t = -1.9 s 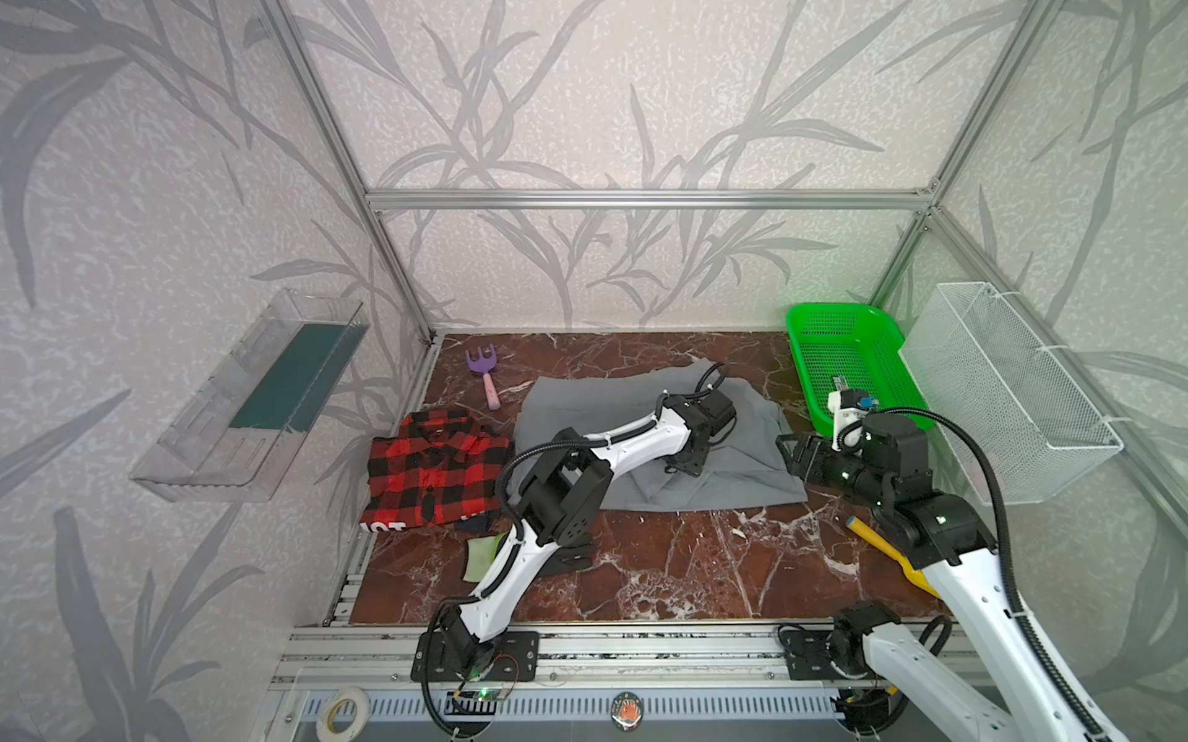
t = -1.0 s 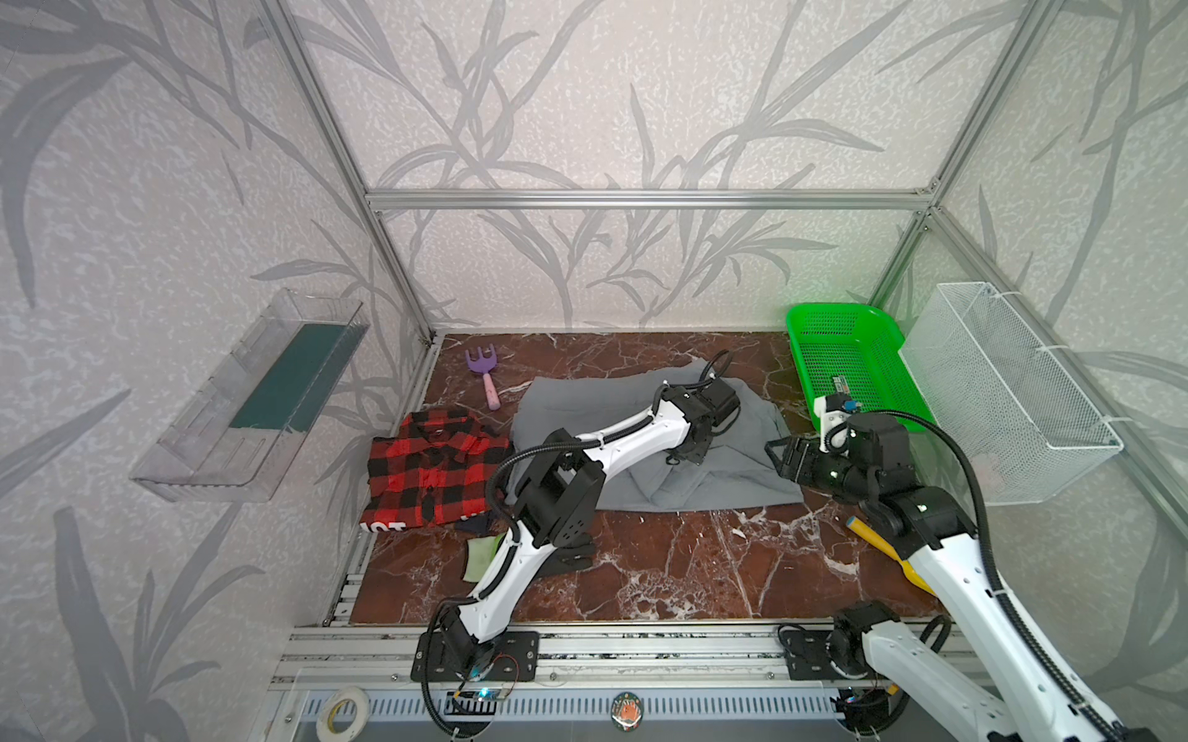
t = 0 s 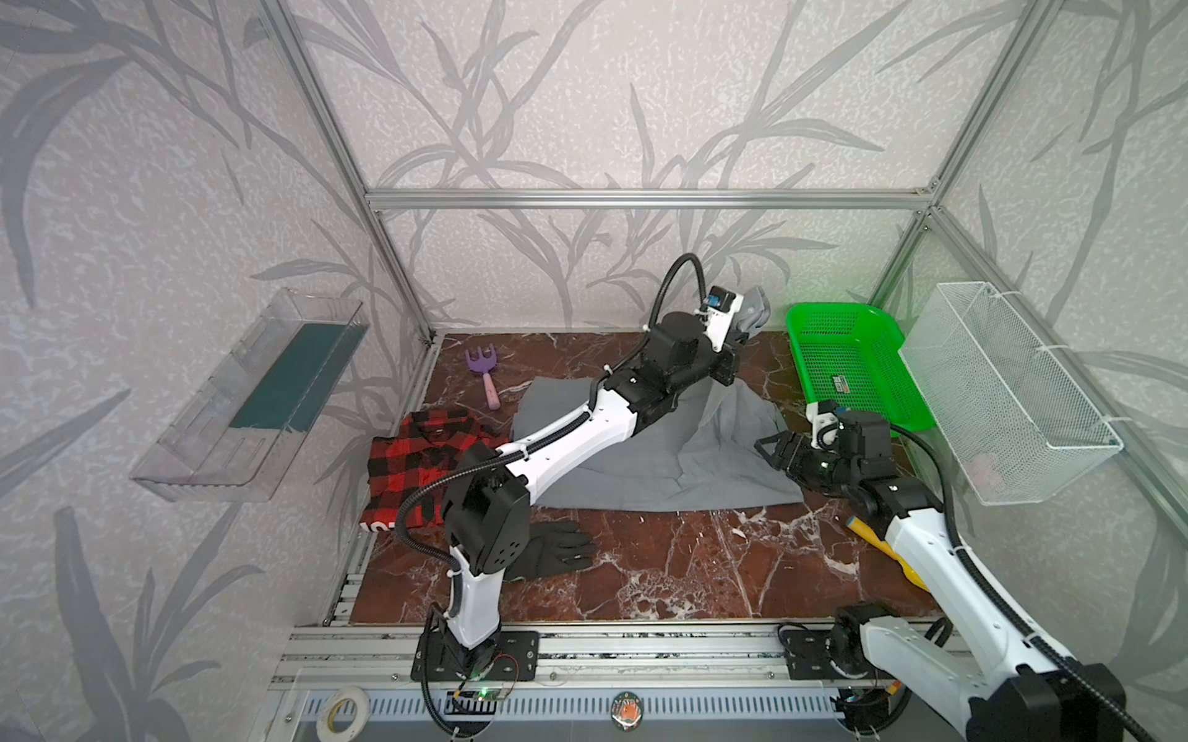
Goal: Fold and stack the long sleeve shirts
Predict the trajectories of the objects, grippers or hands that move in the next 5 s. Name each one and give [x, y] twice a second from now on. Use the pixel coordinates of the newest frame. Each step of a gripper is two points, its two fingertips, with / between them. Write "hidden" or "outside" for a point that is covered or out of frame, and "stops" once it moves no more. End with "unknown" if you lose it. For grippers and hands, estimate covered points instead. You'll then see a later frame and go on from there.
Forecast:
robot's left gripper: [748, 338]/[748, 338] [726, 381]/[726, 381] [691, 450]/[691, 450] [719, 404]/[719, 404] [745, 403]/[745, 403] [749, 421]/[749, 421] [712, 461]/[712, 461] [680, 459]/[685, 475] [645, 453]/[663, 483] [619, 467]/[646, 475] [559, 455]/[600, 456]
robot's right gripper: [757, 444]/[775, 458] [755, 442]/[770, 458] [756, 440]/[770, 456] [753, 446]/[763, 459] [713, 466]/[713, 467] [711, 444]/[712, 444] [715, 435]/[716, 436] [717, 438]/[718, 438] [721, 445]/[726, 455] [707, 437]/[719, 448] [726, 438]/[743, 444]

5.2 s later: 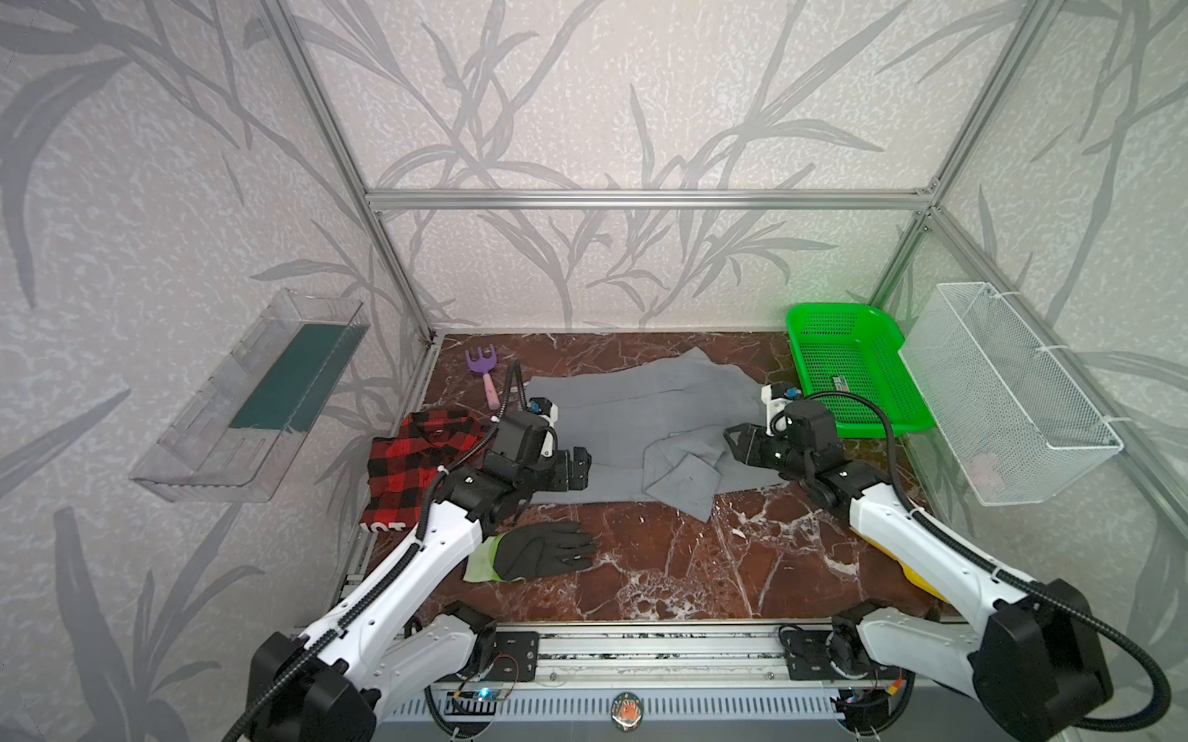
robot's left gripper: [545, 457]/[589, 458] [531, 456]/[577, 458] [529, 456]/[576, 458] [529, 456]/[575, 458] [528, 455]/[575, 458] [501, 445]/[551, 445] [487, 445]/[540, 442] [480, 444]/[534, 440] stops
robot's right gripper: [724, 433]/[743, 436] [702, 459]/[720, 456] [693, 468]/[711, 463] [693, 470]/[710, 465] [695, 469]/[696, 469] [686, 392]/[686, 391] [677, 375]/[678, 374] [628, 431]/[629, 431] [610, 426]/[611, 426] [578, 439]/[579, 439] [554, 452]/[569, 450]

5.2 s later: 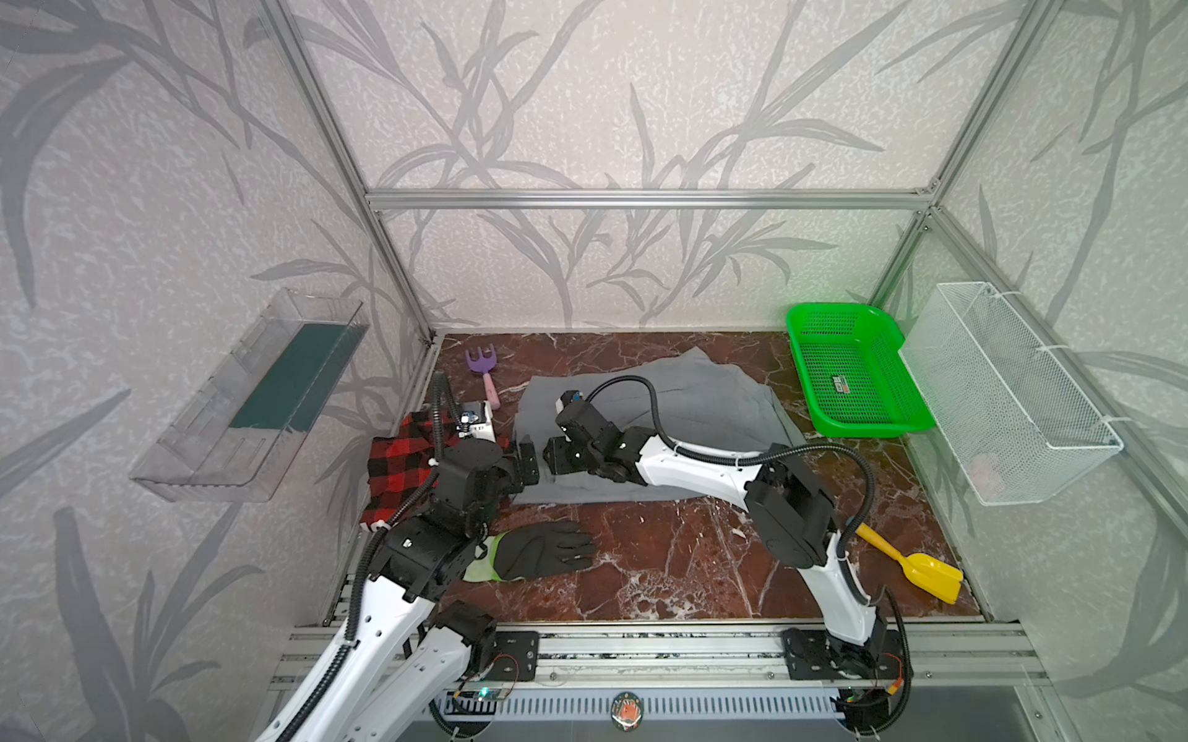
grey long sleeve shirt: [657, 432] [657, 432] [657, 432] [657, 432] [657, 432] [657, 432] [659, 436] [671, 451] [683, 466] stops
robot's left gripper: [473, 445]/[526, 439] [485, 447]/[537, 443] [522, 454]/[569, 453] [522, 446]/[570, 442] [519, 440]/[567, 432] [509, 439]/[556, 427] [508, 440]/[554, 427] [509, 442]/[556, 429] [526, 404]/[569, 394] [548, 415]/[587, 402] [545, 452]/[580, 431]
robot's right gripper: [543, 453]/[561, 450] [614, 409]/[633, 411] [708, 439]/[727, 446] [732, 474]/[751, 482] [745, 477]/[760, 482] [717, 432]/[718, 432] [726, 454]/[727, 454] [738, 488]/[740, 488] [740, 413]/[771, 416] [729, 392]/[759, 393] [708, 423]/[713, 423]

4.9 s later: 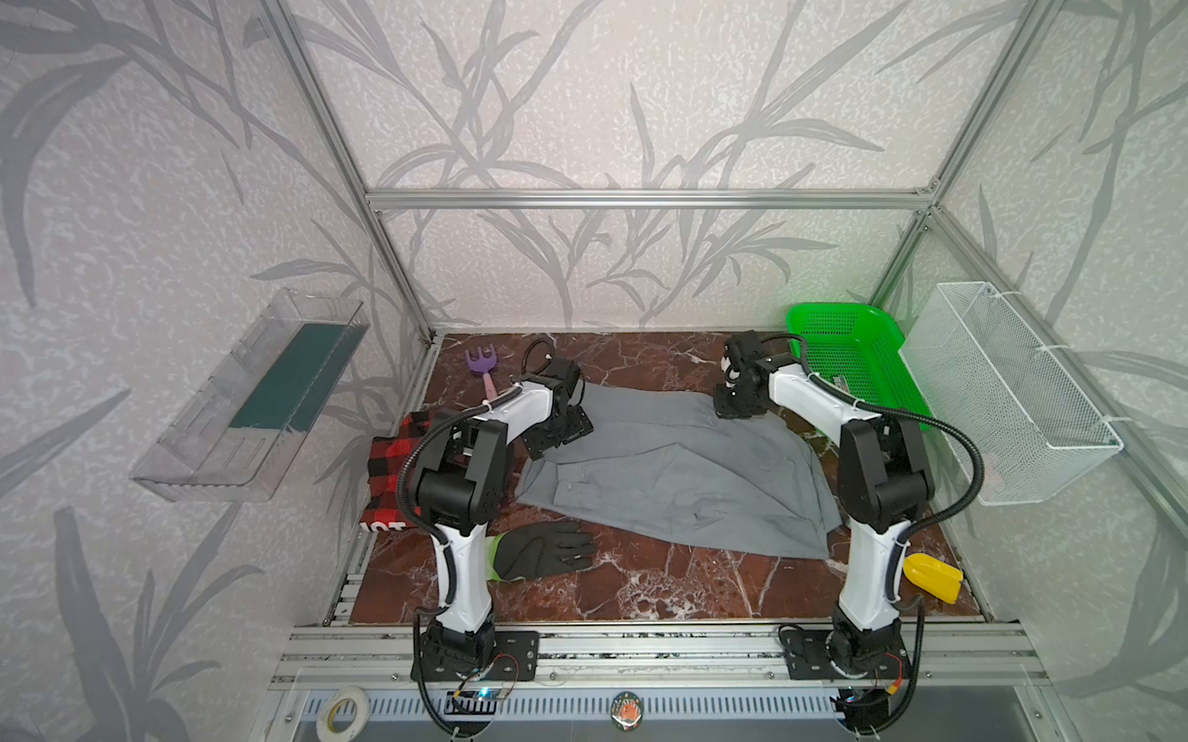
robot's right gripper: [720, 412]/[725, 412] [674, 484]/[692, 481] [710, 380]/[740, 383] [716, 421]/[742, 425] [722, 415]/[723, 416] [708, 410]/[710, 410] [692, 444]/[712, 443] [708, 397]/[732, 403] [710, 402]/[711, 402] [728, 346]/[729, 346] [697, 386]/[700, 385]

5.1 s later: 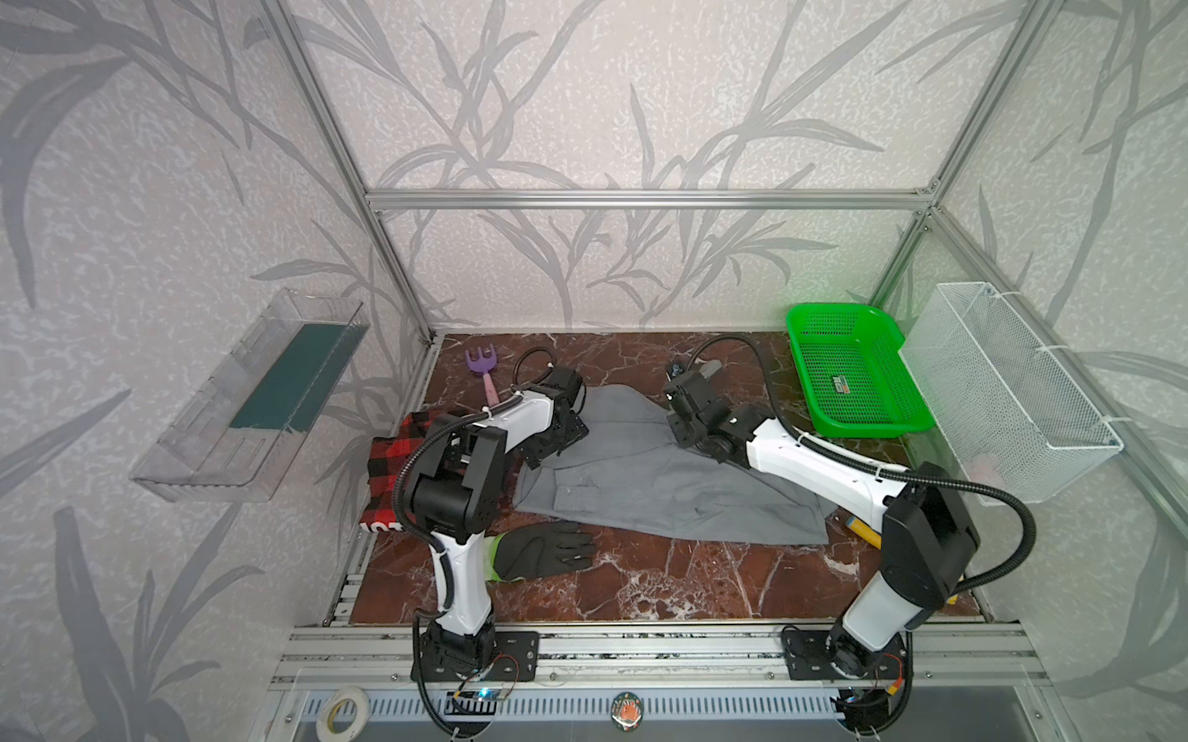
grey long sleeve shirt: [674, 469] [676, 469] [674, 471] [674, 471] [674, 469] [676, 458] [685, 445] stops
robot's left gripper: [540, 457]/[574, 434] [540, 457]/[574, 434] [540, 457]/[574, 434] [540, 457]/[574, 434] [540, 457]/[574, 434] [540, 457]/[573, 433] [536, 457]/[569, 433] [534, 410]/[570, 391] [552, 390]/[579, 380] [558, 384]/[578, 378] [547, 393]/[573, 387]
robot's right gripper: [690, 411]/[696, 408] [698, 398]/[729, 395] [703, 409]/[731, 414] [698, 400]/[711, 402] [699, 390]/[700, 390] [720, 276]/[721, 276] [760, 215]/[762, 215] [754, 245]/[755, 245] [769, 237]/[771, 237] stops

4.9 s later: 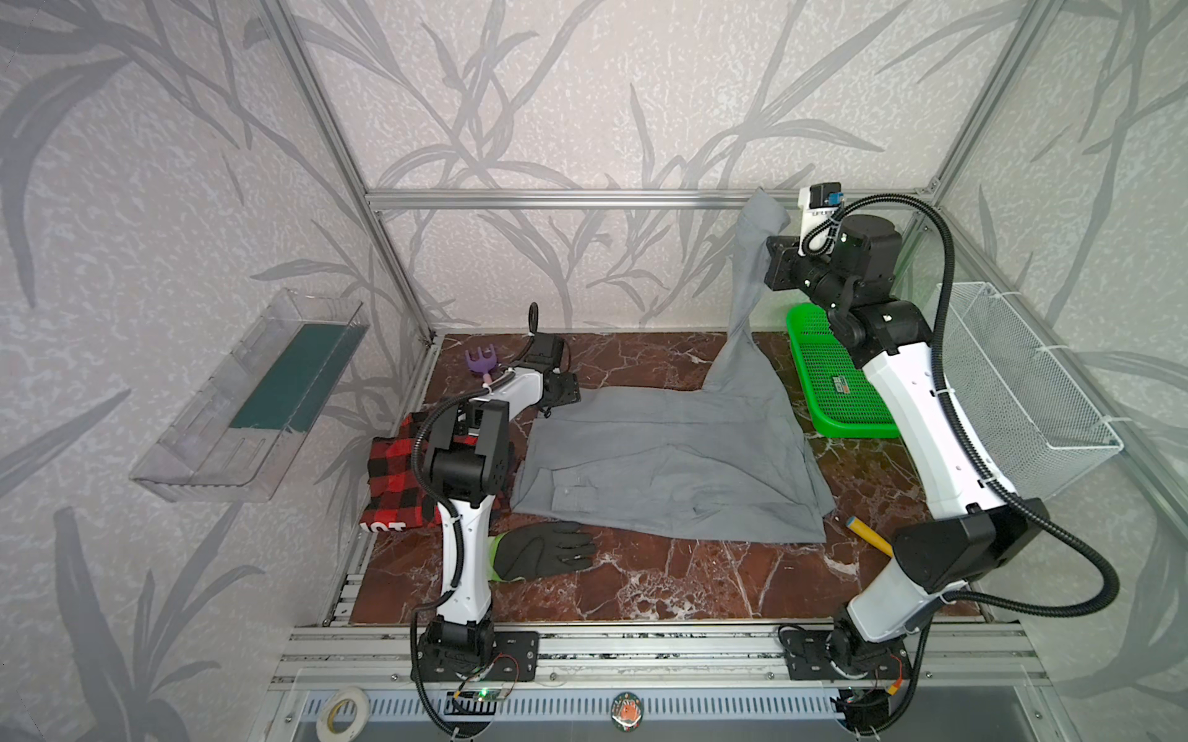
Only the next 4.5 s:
grey long sleeve shirt: [685, 447] [685, 447] [685, 447] [687, 448] [690, 454] [693, 463] [693, 473] [694, 480] [689, 482] [679, 479]
robot's left gripper: [550, 392]/[576, 387] [550, 391]/[572, 387] [561, 390]/[565, 389] [559, 395]/[559, 395] [551, 395]/[551, 395] [554, 429]/[554, 429] [548, 437]/[548, 437] [543, 437]/[543, 437] [526, 449]/[541, 434] [502, 441]/[524, 414]
robot's right gripper: [771, 239]/[772, 239] [768, 245]/[770, 245] [771, 244]/[773, 244] [783, 252]/[785, 252] [803, 291]/[804, 291] [830, 368]/[831, 368] [851, 436]/[852, 436] [875, 476]/[877, 476] [858, 493]/[859, 494] [807, 434]/[809, 435]

